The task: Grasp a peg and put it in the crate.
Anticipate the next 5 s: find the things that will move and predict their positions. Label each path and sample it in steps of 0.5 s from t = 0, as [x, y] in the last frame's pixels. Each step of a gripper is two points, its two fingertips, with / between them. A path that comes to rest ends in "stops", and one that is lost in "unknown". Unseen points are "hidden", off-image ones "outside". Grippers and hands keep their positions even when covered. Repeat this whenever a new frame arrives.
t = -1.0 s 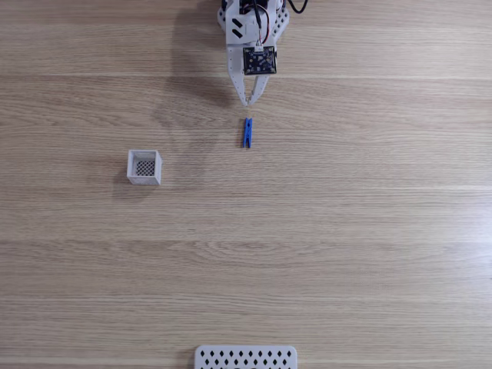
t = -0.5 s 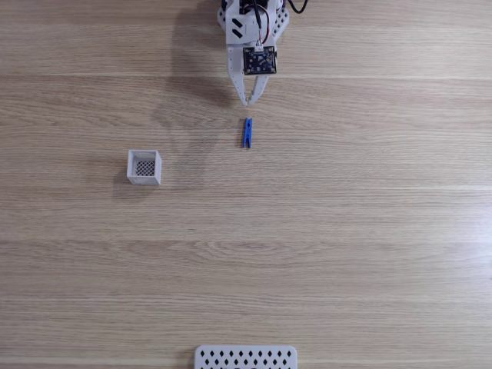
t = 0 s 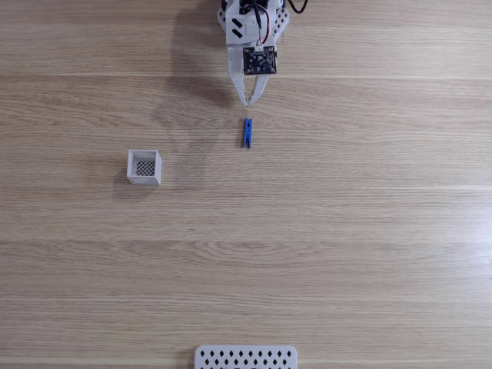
blue clothes peg: [248, 133] [248, 133] [248, 133] hidden hidden hidden [224, 147] [166, 159] [145, 164] [148, 163] [151, 162]
gripper: [248, 103]/[248, 103] [248, 91]/[248, 91] [248, 105]/[249, 105] [247, 124]/[264, 126] [248, 129]/[262, 131] [248, 130]/[251, 131] [247, 164]/[251, 165] [169, 175]/[174, 176] [131, 166]/[134, 168] [127, 164]/[130, 166] [126, 165]/[139, 173]

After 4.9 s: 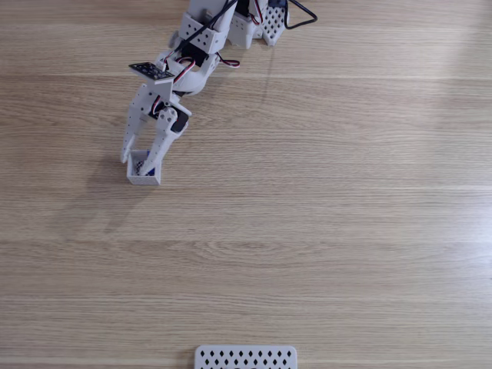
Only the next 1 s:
gripper: [126, 165]/[139, 173] [130, 164]/[131, 164] [143, 164]/[143, 164]

